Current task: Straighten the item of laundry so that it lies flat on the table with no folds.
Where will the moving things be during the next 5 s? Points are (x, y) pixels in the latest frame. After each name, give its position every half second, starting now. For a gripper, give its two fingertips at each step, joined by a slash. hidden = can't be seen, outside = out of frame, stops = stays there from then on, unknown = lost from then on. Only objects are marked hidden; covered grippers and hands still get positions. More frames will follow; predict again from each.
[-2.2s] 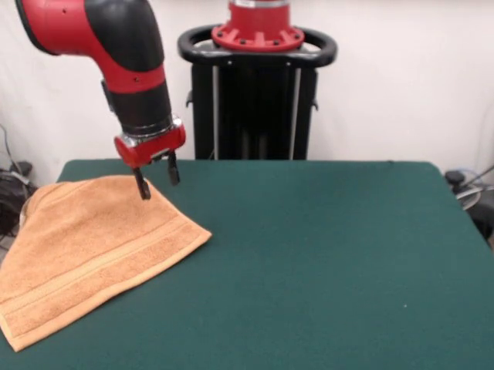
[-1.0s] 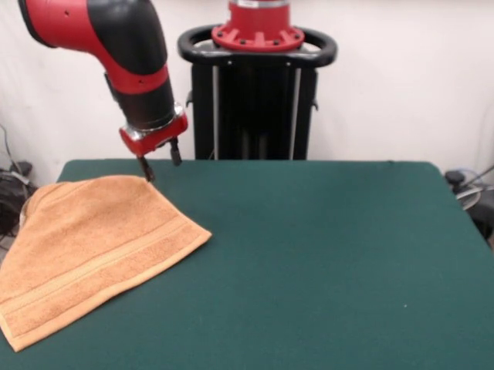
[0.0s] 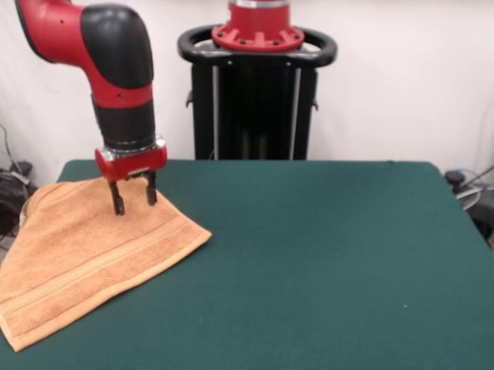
orange towel: (83, 251) (83, 251) (83, 251) (83, 251) (83, 251) (83, 251) (85, 253) (94, 254) (117, 253) (150, 249) (191, 240)
gripper: (155, 204)/(134, 212) (159, 215)/(149, 219) (153, 218)/(153, 218) (153, 218)/(153, 218) (153, 218)/(153, 218) (154, 219)/(154, 219) (160, 223)/(160, 223) (174, 229)/(174, 229) (201, 234)/(201, 234) (239, 228)/(239, 228) (272, 218)/(272, 218)

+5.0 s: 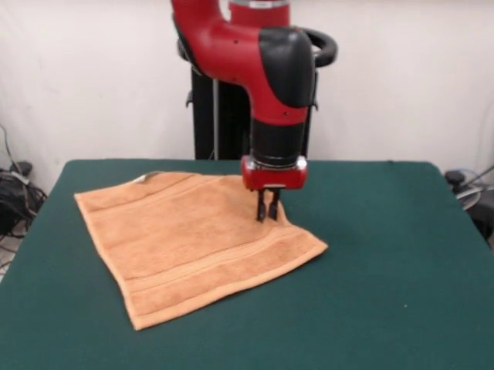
orange towel: (191, 240) (219, 233) (234, 229) (239, 228) stops
gripper: (271, 218)/(271, 218) (296, 212)/(296, 212) (312, 210)/(312, 210) (312, 213)/(312, 213) (313, 212)/(313, 212) (313, 212)/(313, 212) (313, 212)/(313, 212) (322, 212)/(301, 210) (321, 211)/(301, 209) (322, 191)/(301, 190) (302, 187)/(281, 187)

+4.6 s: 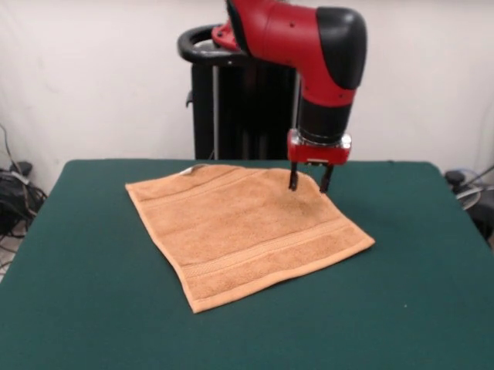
orange towel: (242, 230) (242, 230) (241, 229) (236, 230) (233, 231) (232, 231) (232, 231) (232, 232) (230, 233) (228, 235) (227, 236)
gripper: (322, 189)/(301, 188) (298, 188)/(277, 188) (281, 199)/(261, 199) (276, 198)/(256, 199) (270, 198)/(249, 200) (270, 197)/(250, 200) (270, 197)/(250, 200) (270, 196)/(250, 200) (268, 197)/(248, 202) (266, 199)/(245, 204) (264, 201)/(244, 206)

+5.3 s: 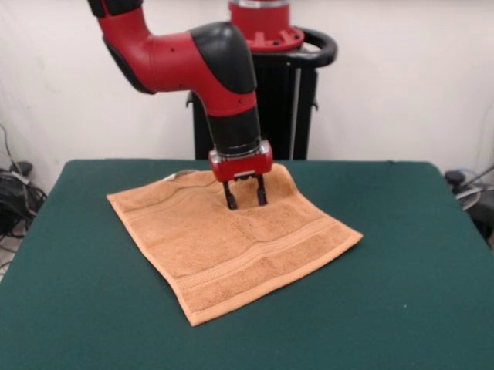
orange towel: (226, 237) (221, 242) (213, 250) (205, 259) (200, 265) (195, 270) (189, 278) (182, 287) stops
gripper: (263, 203)/(243, 208) (256, 210)/(235, 214) (241, 225)/(219, 229) (227, 238)/(204, 241) (222, 244)/(198, 247) (217, 249)/(193, 252) (211, 257)/(187, 260) (203, 265)/(177, 268) (201, 267)/(175, 269) (201, 267)/(175, 270) (201, 270)/(178, 273)

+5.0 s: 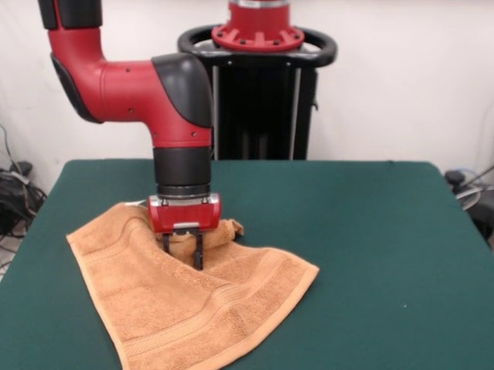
gripper: (201, 270)/(178, 273) (190, 272)/(190, 272) (189, 271)/(189, 271) (199, 270)/(174, 272) (207, 240)/(182, 241) (245, 207)/(223, 207) (249, 192)/(227, 191) (247, 194)/(227, 192) (241, 195)/(220, 190) (244, 198)/(224, 193) (256, 200)/(236, 197)

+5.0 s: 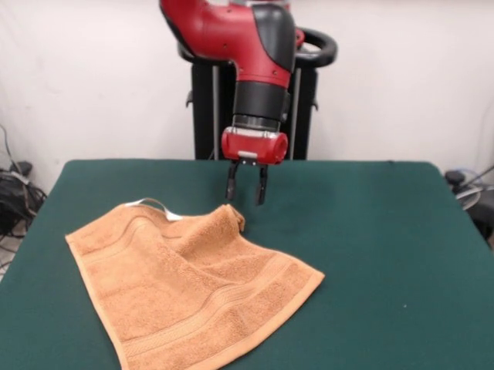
gripper: (256, 200)/(236, 197) (263, 203)/(243, 200) (262, 205)/(242, 201) (259, 206)/(239, 202) (265, 215)/(245, 211) (263, 215)/(243, 211) (261, 215)/(240, 211) (246, 216)/(226, 211) (236, 221)/(215, 215) (234, 222)/(213, 216) (234, 222)/(213, 218)

